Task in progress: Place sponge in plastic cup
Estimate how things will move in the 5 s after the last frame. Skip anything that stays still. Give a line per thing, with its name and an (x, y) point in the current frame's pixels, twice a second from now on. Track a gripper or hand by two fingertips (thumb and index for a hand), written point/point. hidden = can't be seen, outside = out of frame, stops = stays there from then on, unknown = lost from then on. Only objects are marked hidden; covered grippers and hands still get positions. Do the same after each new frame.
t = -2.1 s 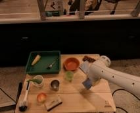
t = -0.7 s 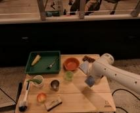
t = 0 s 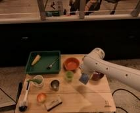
blue sponge: (84, 78) (81, 76) (79, 75) (78, 75) (75, 76) (73, 76) (72, 75) (70, 74) (70, 74) (69, 75) (69, 75)
robot's right gripper: (85, 76)/(84, 75) (82, 74)/(81, 73) (79, 72)/(78, 72) (77, 73)/(76, 72) (74, 74)/(73, 73) (73, 74)/(72, 74) (71, 73)/(70, 73) (70, 73)/(69, 72) (73, 73)/(65, 72) (76, 74)/(62, 72) (76, 74)/(62, 72)

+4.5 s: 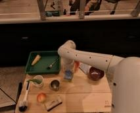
small peach-colored fruit: hidden hidden hidden hidden hidden hidden hidden (61, 11) (58, 12) (57, 12) (57, 12)
human hand on the left: (72, 4)/(70, 5) (72, 4)/(70, 5) (72, 4)/(70, 5) (72, 3)/(71, 4) (72, 3)/(71, 4) outside outside (63, 12)/(59, 13) (60, 12)/(57, 12) (58, 12)/(55, 12) (59, 12)/(55, 12)

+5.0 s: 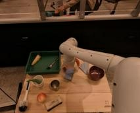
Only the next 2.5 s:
human hand on the left: (59, 12)/(55, 12) (67, 6)/(65, 7) (74, 2)/(73, 3) (75, 6)/(74, 7) stops
human hand on the right: outside outside (86, 5)/(87, 7) (91, 6)/(92, 8) (91, 4)/(93, 6) (91, 6)/(92, 8)

